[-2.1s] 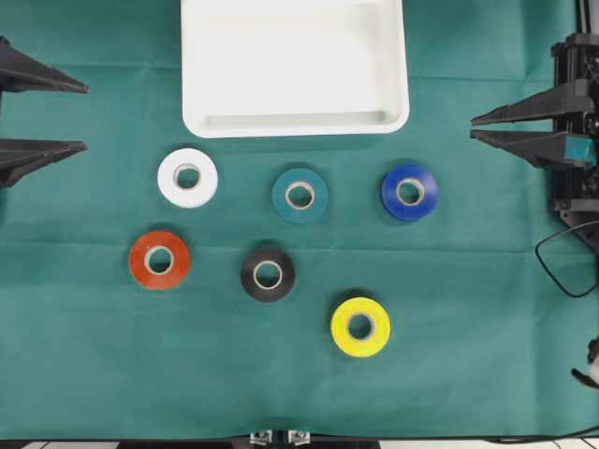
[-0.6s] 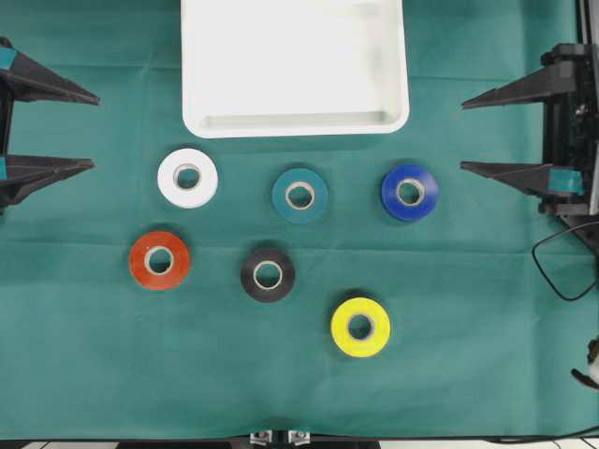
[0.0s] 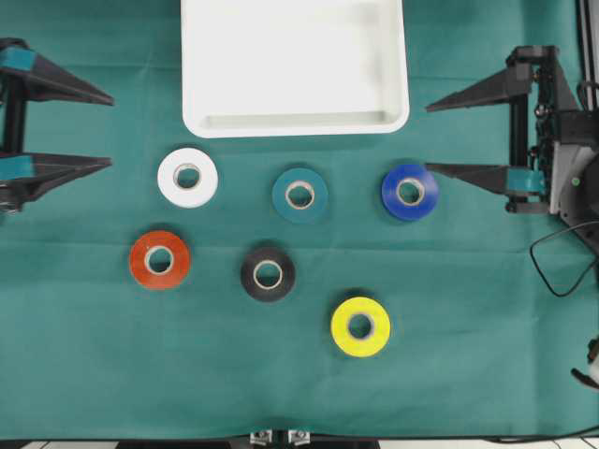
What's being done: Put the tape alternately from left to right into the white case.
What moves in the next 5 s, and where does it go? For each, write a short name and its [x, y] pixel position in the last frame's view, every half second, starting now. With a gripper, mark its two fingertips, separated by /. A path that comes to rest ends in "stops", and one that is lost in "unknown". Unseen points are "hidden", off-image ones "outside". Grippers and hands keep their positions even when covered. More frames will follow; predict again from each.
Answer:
robot's left gripper: [110, 102]/[105, 164] [157, 118]/[155, 175] [178, 130]/[178, 185] [183, 136]/[183, 189] [184, 135]/[184, 188] [184, 129]/[185, 181] stops
robot's right gripper: [436, 173]/[434, 103] [405, 176]/[404, 110] [365, 184]/[365, 122] [341, 189]/[342, 130] [323, 203]/[322, 145] [297, 234]/[293, 177] [276, 256]/[273, 202] [266, 272]/[263, 219] [260, 273]/[258, 223] [262, 257]/[262, 241] [259, 256]/[258, 240]

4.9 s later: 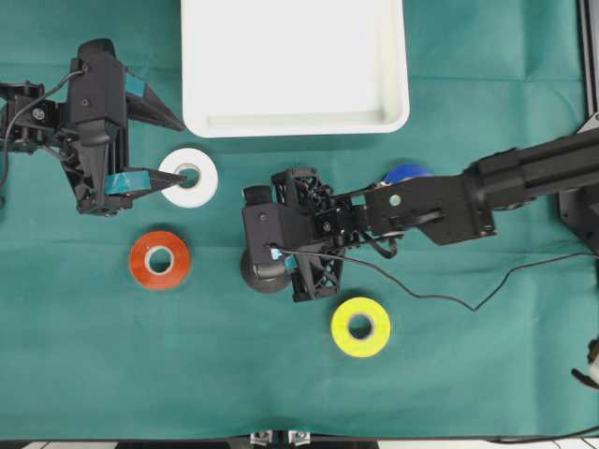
black tape roll: [267, 267] [265, 264] [256, 237] [250, 173] [243, 109] [240, 54] [238, 36] [239, 32] [230, 38] [238, 27] [238, 27]
robot's right gripper: [260, 257]/[259, 241] [258, 253]/[257, 235] [249, 226]/[249, 208] [238, 166]/[239, 149] [237, 85]/[239, 68] [236, 37]/[240, 19] [237, 16]/outside [238, 17]/outside [233, 35]/outside [233, 35]/outside [230, 55]/[241, 1]

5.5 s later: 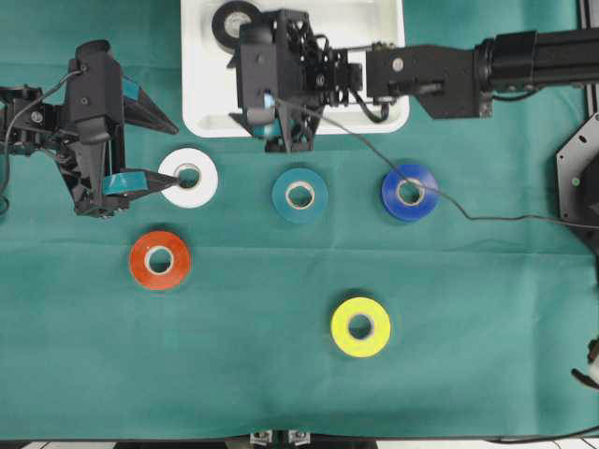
robot's left gripper: [176, 133]/[179, 183] [174, 133]/[177, 184] [174, 134]/[177, 184] [174, 133]/[177, 184] [172, 140]/[175, 189] [152, 179]/[152, 227] [143, 189]/[146, 234] [156, 215]/[158, 259] [162, 219]/[165, 261] [162, 240]/[162, 244] [159, 241]/[160, 246]
robot's right gripper: [229, 116]/[233, 59] [239, 170]/[236, 114] [242, 194]/[235, 138] [248, 213]/[239, 158] [248, 214]/[239, 158] [248, 213]/[239, 158] [249, 213]/[241, 158] [253, 214]/[245, 159] stops

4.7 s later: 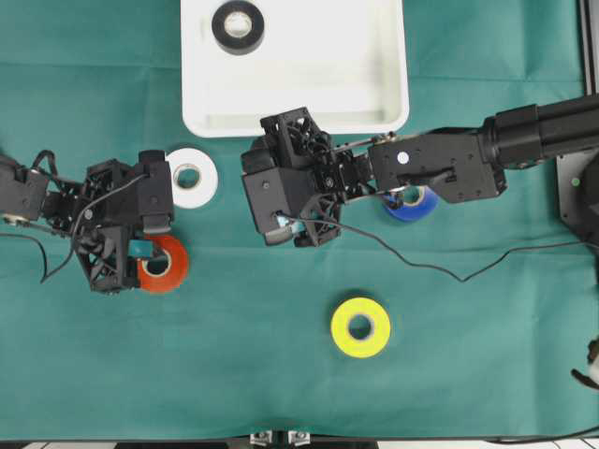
red tape roll: [158, 263] [157, 263] [148, 239] [154, 165] [164, 119] [192, 86] [230, 75] [244, 71] [248, 68] stops
robot's left gripper: [161, 241]/[161, 245] [160, 240]/[160, 245] [151, 215]/[151, 220] [158, 144]/[158, 149] [157, 82]/[158, 87] [191, 64]/[192, 69] [236, 55]/[238, 60] [238, 47]/[242, 62] [229, 23]/[246, 82] [215, 31]/[231, 92] [198, 66]/[207, 130]

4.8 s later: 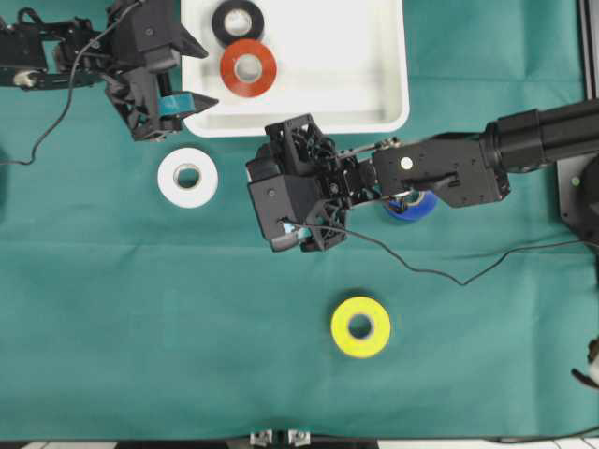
robot's left gripper: [204, 49]/[216, 112] [183, 84]/[189, 148] [181, 90]/[186, 155] [178, 128]/[175, 192] [177, 134]/[173, 198] [177, 135]/[173, 199] [179, 134]/[176, 198] [187, 132]/[184, 196] stops
robot's right gripper: [263, 221]/[253, 167] [263, 221]/[253, 167] [263, 221]/[253, 167] [263, 221]/[253, 167] [263, 221]/[253, 167] [287, 259]/[273, 205] [323, 296]/[311, 241] [352, 325]/[340, 271] [359, 334]/[348, 280] [358, 332]/[349, 280] [350, 316]/[346, 296]

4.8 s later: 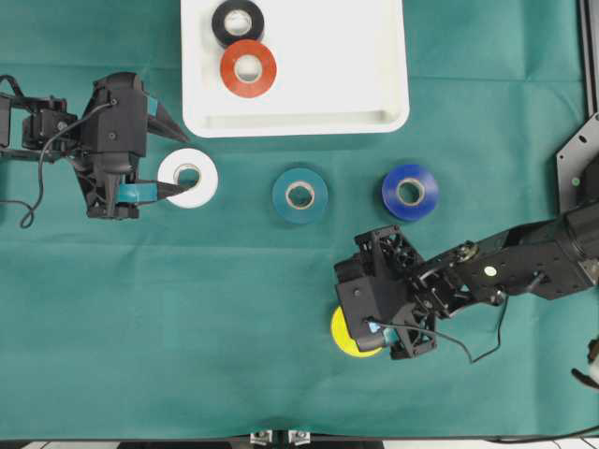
yellow tape roll: [360, 326] [356, 321] [350, 308] [341, 262] [345, 171] [360, 105] [363, 91] [362, 89] [352, 85] stops
robot's right gripper: [355, 329]/[347, 280] [348, 315]/[345, 298] [346, 300]/[343, 282] [336, 255]/[336, 237] [343, 160]/[346, 142] [360, 89]/[365, 72] [363, 75]/[369, 58] [362, 78]/[368, 61] [357, 93]/[374, 45] [360, 97]/[377, 49] [358, 105]/[373, 57]

